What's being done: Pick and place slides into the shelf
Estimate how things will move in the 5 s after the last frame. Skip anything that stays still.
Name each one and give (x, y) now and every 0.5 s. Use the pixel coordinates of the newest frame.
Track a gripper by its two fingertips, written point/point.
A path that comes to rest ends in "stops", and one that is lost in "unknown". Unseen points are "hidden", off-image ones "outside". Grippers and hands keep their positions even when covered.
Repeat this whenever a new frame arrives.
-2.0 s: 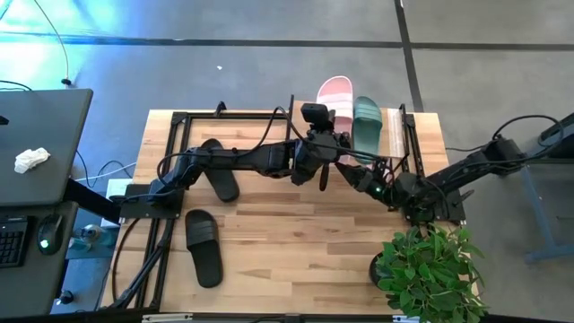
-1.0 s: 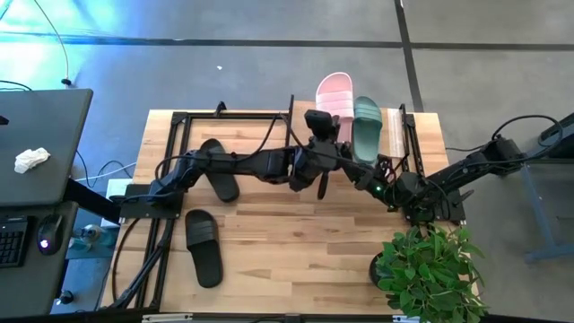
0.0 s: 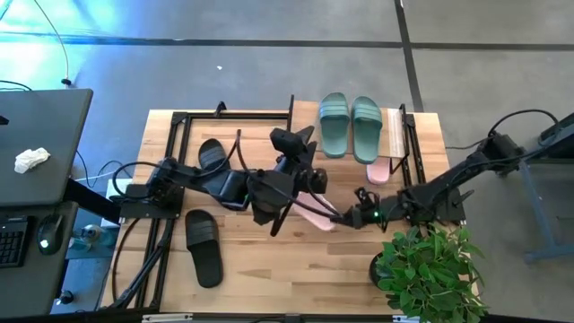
pink slide: (309, 205) (322, 191) (335, 176) (344, 164) (347, 158) (350, 156) (343, 158) (339, 160) (336, 163) stops
robot's left gripper: (312, 125)/(315, 137) (321, 151)/(321, 162) (321, 176)/(317, 184) (321, 190)/(318, 196) (323, 193)/(319, 197) (324, 190)/(320, 194) (321, 190)/(317, 194) (314, 209)/(310, 213) (326, 207)/(326, 207) (330, 192)/(326, 201) (332, 184)/(328, 194)
robot's right gripper: (331, 219)/(331, 219) (348, 222)/(348, 222) (349, 198)/(349, 199) (349, 187)/(350, 188) (353, 182)/(354, 182) (358, 178)/(359, 179) (347, 182)/(347, 182) (343, 184)/(344, 185) (342, 190)/(342, 190) stops

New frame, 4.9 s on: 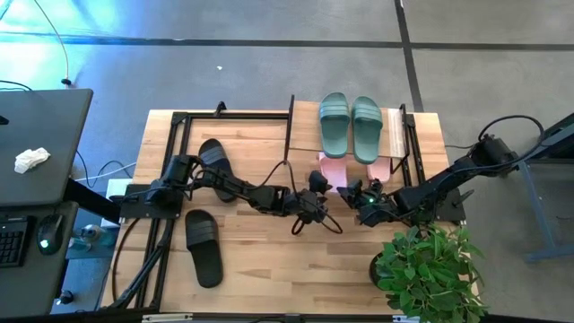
pink slide: (333, 161) (332, 161) (330, 160) (329, 160) (326, 160) (330, 166) (345, 177) (348, 161) (350, 157) stops
robot's left gripper: (332, 186)/(327, 196) (334, 188)/(330, 197) (334, 185)/(330, 194) (332, 189)/(331, 190) (328, 192)/(327, 193) (327, 195)/(327, 196) (333, 203)/(333, 203) (343, 187)/(342, 188) (348, 183)/(347, 184) stops
robot's right gripper: (338, 190)/(338, 190) (337, 188)/(337, 188) (335, 187)/(335, 188) (335, 187)/(335, 189) (335, 198)/(337, 201) (347, 200)/(348, 201) (367, 174)/(367, 174) (375, 163)/(375, 163) stops

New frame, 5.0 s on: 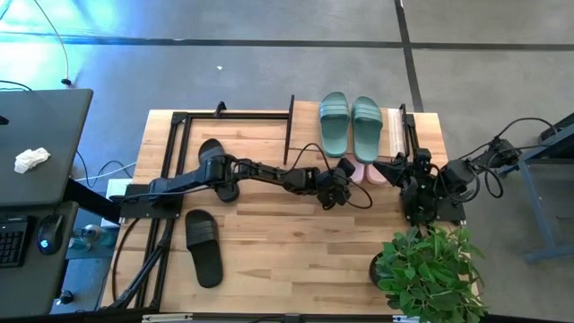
robot's left gripper: (350, 181)/(349, 182) (352, 178)/(352, 179) (353, 175)/(349, 181) (354, 175)/(348, 186) (350, 180)/(343, 191) (347, 196)/(345, 199) (346, 192)/(346, 193) (352, 186)/(352, 186) (353, 184)/(353, 184) (356, 190)/(356, 191) (351, 203)/(351, 203)

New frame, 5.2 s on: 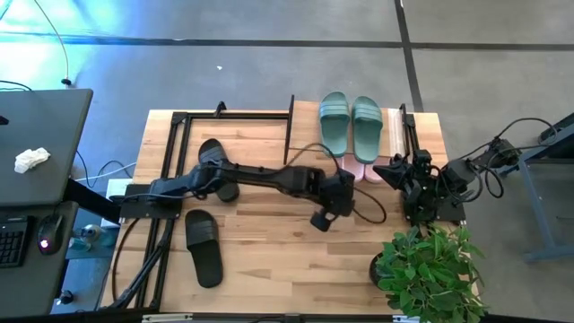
robot's left gripper: (344, 206)/(344, 207) (318, 199)/(318, 199) (282, 174)/(281, 175) (267, 172)/(266, 172) (239, 174)/(239, 174) (226, 173)/(226, 173) (223, 178)/(223, 178) (218, 233)/(218, 233) (207, 235)/(207, 235) (205, 224)/(205, 224) (200, 223)/(200, 224)

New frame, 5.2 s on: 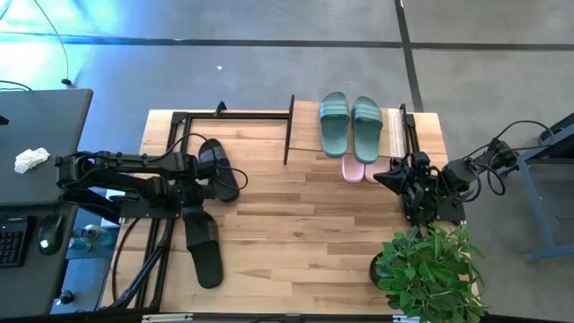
black slide: (205, 248) (205, 248) (205, 248) (205, 248) (205, 250) (224, 237) (252, 203) (282, 167) (289, 172) (291, 177) (292, 178)
robot's left gripper: (199, 224)/(199, 226) (201, 223)/(201, 229) (202, 223)/(202, 228) (200, 227)/(201, 232) (201, 232)/(201, 236) (206, 233)/(206, 233) (247, 198)/(247, 198) (269, 165)/(269, 165) (274, 173)/(274, 173) stops
robot's right gripper: (373, 177)/(373, 177) (372, 179)/(372, 179) (372, 179)/(372, 179) (372, 179)/(372, 179) (372, 180)/(372, 180) (372, 180)/(372, 180) (370, 184)/(370, 184) (352, 195)/(352, 195) (337, 202)/(339, 197) (325, 208)/(328, 202) (320, 205)/(322, 199)

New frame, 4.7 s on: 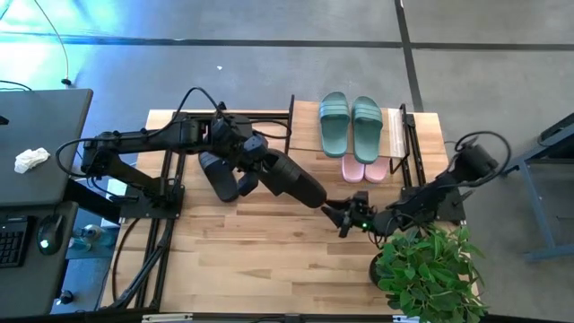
black slide: (291, 178) (292, 178) (294, 186) (295, 196) (299, 203) (309, 198) (314, 188) (311, 182) (309, 175) stops
robot's left gripper: (275, 176)/(275, 176) (275, 176)/(275, 176) (277, 178)/(277, 178) (277, 179)/(276, 184) (278, 175)/(273, 186) (278, 172)/(274, 184) (278, 173)/(274, 184) (278, 174)/(273, 185) (279, 179)/(274, 190) (301, 204)/(296, 212) (309, 200)/(305, 208)
robot's right gripper: (322, 208)/(325, 202) (318, 202)/(320, 197) (313, 197)/(314, 195) (316, 201)/(316, 200) (326, 221)/(326, 221) (335, 217)/(335, 218) (329, 207)/(330, 207) (325, 190)/(325, 191) (321, 191)/(321, 192) (318, 192)/(318, 193) (316, 192)/(317, 193)

